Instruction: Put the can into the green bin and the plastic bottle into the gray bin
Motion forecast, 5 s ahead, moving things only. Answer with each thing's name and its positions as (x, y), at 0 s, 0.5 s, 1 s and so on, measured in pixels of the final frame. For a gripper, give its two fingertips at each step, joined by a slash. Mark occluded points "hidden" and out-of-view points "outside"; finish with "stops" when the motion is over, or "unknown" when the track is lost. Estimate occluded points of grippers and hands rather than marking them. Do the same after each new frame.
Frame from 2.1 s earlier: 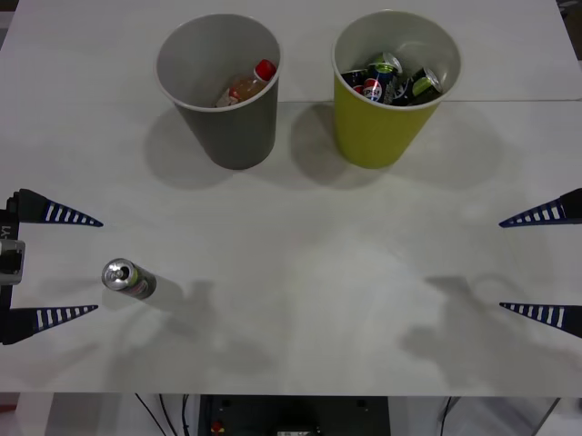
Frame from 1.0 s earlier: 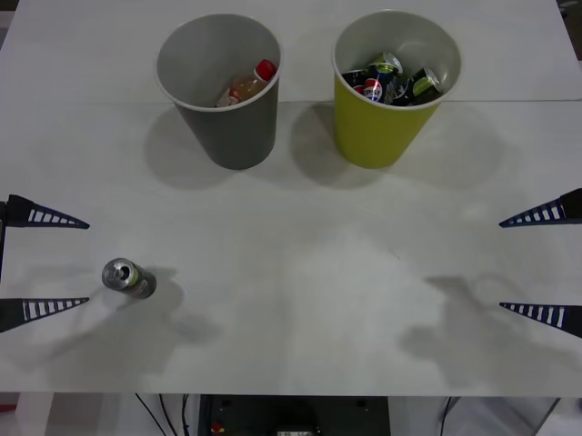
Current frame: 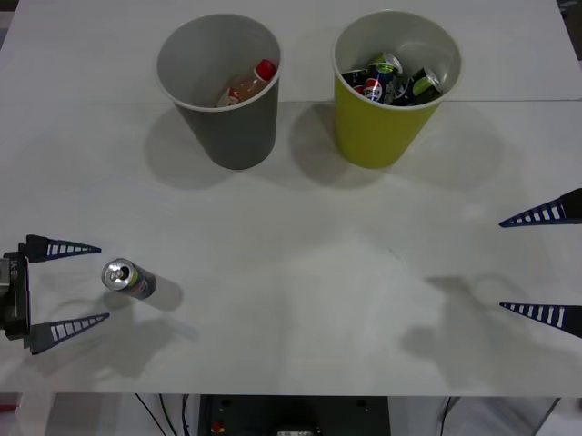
black and green soda can: (129, 279) (129, 279) (129, 279) (129, 279) (130, 278) (132, 271) (130, 248) (129, 226) (141, 200) (188, 165) (234, 130)
robot's left gripper: (105, 315)/(98, 255) (125, 311)/(112, 256) (140, 312)/(124, 260) (154, 304)/(135, 255) (156, 289)/(144, 259) (152, 271)/(151, 268) (155, 260)/(154, 256) (155, 235)/(154, 231) (142, 211)/(141, 207) (170, 199)/(168, 195) (232, 156)/(230, 152)

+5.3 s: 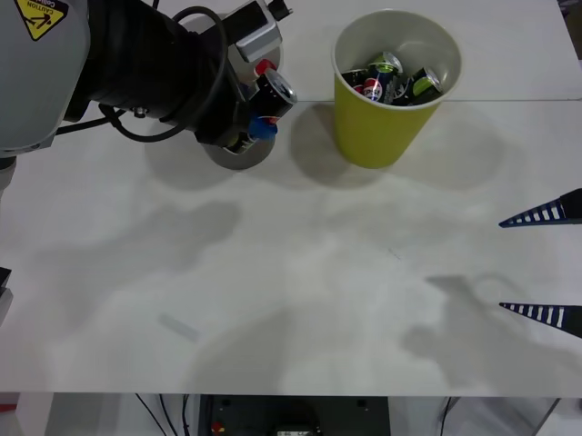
black and green soda can: (259, 112) (318, 55) (360, 19) (394, 11) (404, 24) (400, 52) (393, 83) (391, 91) stops
robot's left gripper: (266, 120)/(263, 116) (325, 64)/(323, 60) (372, 23)/(369, 19) (405, 3)/outside (419, 23)/(405, 9) (421, 30)/outside (336, 22)/outside (226, 69)/(209, 13) (151, 136)/(142, 72) (108, 208)/(108, 142) (87, 254)/(93, 186)

